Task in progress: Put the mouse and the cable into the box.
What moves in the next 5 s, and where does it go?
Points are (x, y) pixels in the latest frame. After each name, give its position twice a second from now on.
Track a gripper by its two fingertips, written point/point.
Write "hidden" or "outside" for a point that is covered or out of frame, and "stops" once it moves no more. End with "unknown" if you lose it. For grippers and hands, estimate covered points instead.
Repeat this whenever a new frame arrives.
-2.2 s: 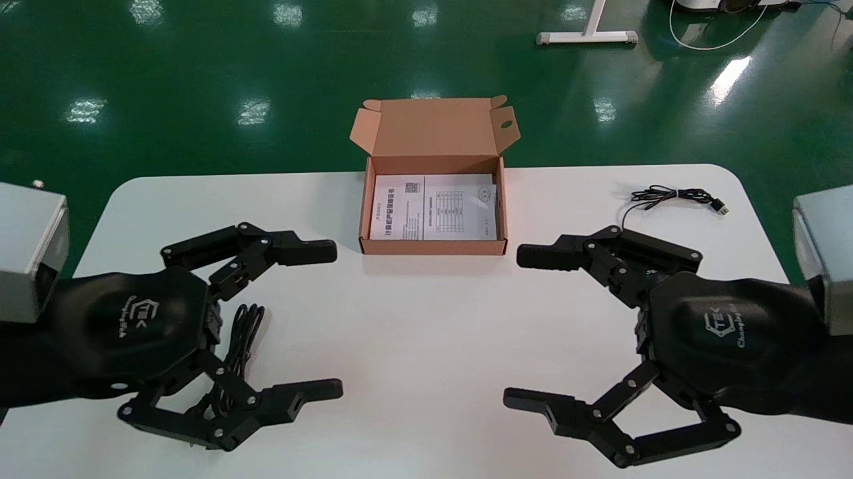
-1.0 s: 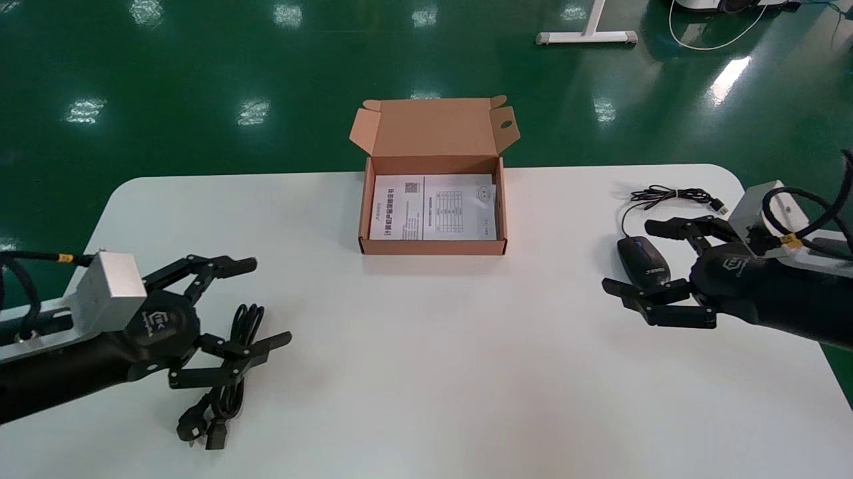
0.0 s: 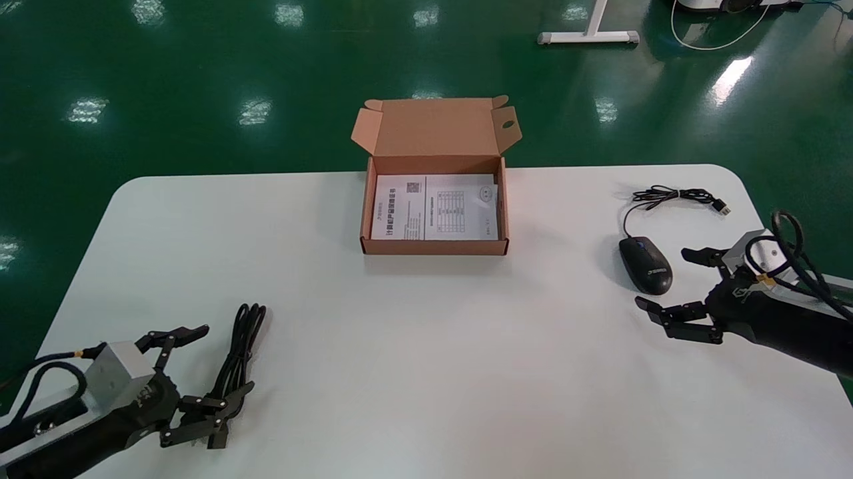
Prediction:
black wired mouse: (645, 263) (645, 263) (645, 263) (645, 263) (645, 263) (645, 263) (646, 260) (667, 211) (658, 87) (610, 63) (542, 115)
bundled black power cable: (228, 378) (228, 378) (228, 378) (228, 378) (228, 378) (228, 378) (235, 377) (240, 361) (255, 303) (250, 230) (230, 152)
robot's left gripper: (243, 382)/(210, 335) (245, 395)/(212, 350) (241, 406)/(207, 362) (246, 417)/(212, 373) (249, 424)/(215, 380) (248, 418)/(217, 379) (246, 408)/(225, 382) (228, 370)/(220, 361) (231, 303)/(226, 299) (259, 252)/(254, 248) (211, 152)/(205, 147)
robot's right gripper: (640, 290)/(677, 254) (647, 292)/(686, 261) (634, 281)/(674, 253) (628, 276)/(669, 251) (629, 277)/(669, 253) (629, 275)/(665, 253) (634, 267)/(658, 252) (654, 212)/(679, 198) (650, 93)/(680, 76) (566, 60)/(593, 37) (512, 122)/(533, 98)

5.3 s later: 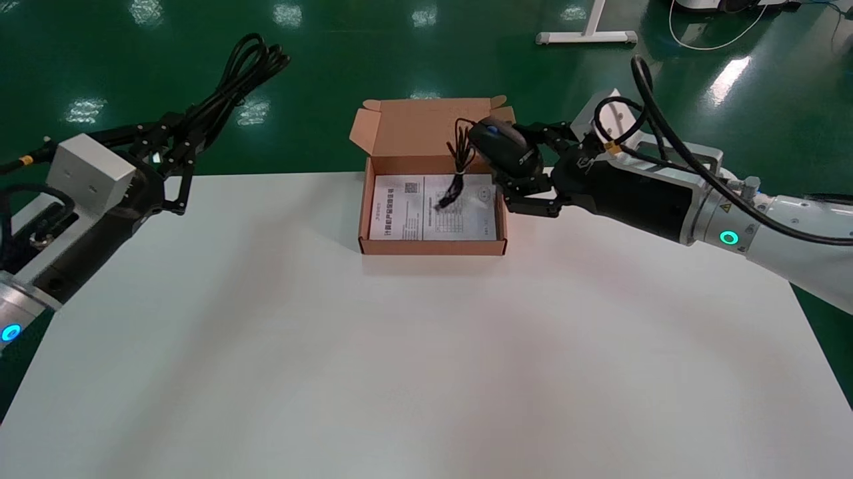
black wired mouse: (501, 146) (469, 191) (442, 213) (468, 178) (521, 121) (475, 170) (446, 201) (459, 196) (467, 194) (457, 206) (457, 206)
bundled black power cable: (219, 105) (228, 118) (234, 131) (241, 137) (255, 142) (244, 148) (236, 152) (248, 153) (272, 151) (341, 137) (429, 160)
robot's left gripper: (213, 126)/(206, 121) (218, 132)/(212, 127) (220, 144)/(214, 139) (226, 150)/(221, 144) (235, 155)/(230, 150) (226, 164)/(221, 159) (220, 169)/(215, 164) (227, 175)/(221, 170) (257, 162)/(252, 157) (332, 149)/(329, 143) (409, 156)/(407, 150)
robot's right gripper: (495, 159)/(515, 135) (466, 200)/(482, 177) (439, 219)/(454, 196) (451, 202)/(466, 180) (501, 147)/(519, 123) (466, 186)/(480, 161) (452, 208)/(464, 184) (469, 200)/(482, 177) (469, 200)/(484, 175) (514, 165)/(541, 131) (521, 164)/(554, 122)

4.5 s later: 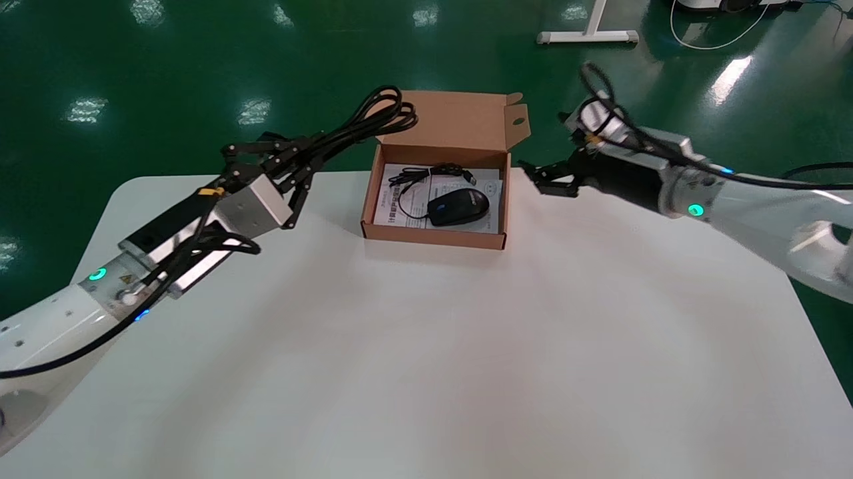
bundled black power cable: (341, 137) (429, 160) (447, 180) (450, 190) (450, 187) (449, 185) (447, 186) stops
robot's left gripper: (332, 149)/(329, 143) (409, 156)/(407, 150) (437, 193)/(436, 188) (439, 194)/(437, 189) (436, 188)/(435, 183) (441, 187)/(440, 182) (433, 159)/(428, 145) (417, 112)/(391, 75) (396, 125)/(354, 65) (375, 182)/(338, 104) (346, 310)/(332, 211)
robot's right gripper: (514, 165)/(541, 131) (521, 164)/(554, 122) (521, 165)/(555, 122) (521, 165)/(555, 122) (521, 165)/(555, 122) (522, 165)/(555, 123) (521, 131)/(560, 90) (536, 77)/(583, 39) (553, 76)/(601, 31) (549, 125)/(590, 67) (531, 260)/(553, 175)

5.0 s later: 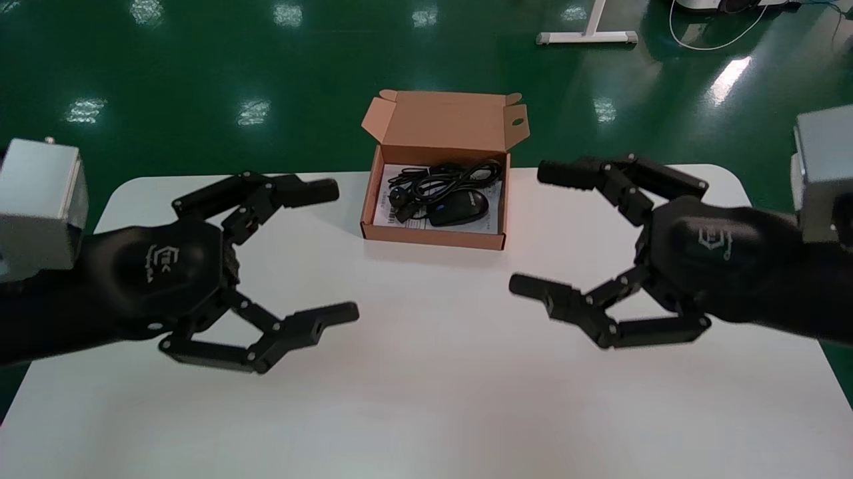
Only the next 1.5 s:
robot's left gripper: (346, 310)/(332, 211) (326, 403)/(327, 287) (327, 394)/(327, 280) (328, 390)/(327, 277)
robot's right gripper: (531, 260)/(553, 175) (525, 392)/(530, 277) (525, 376)/(533, 266) (526, 368)/(534, 260)

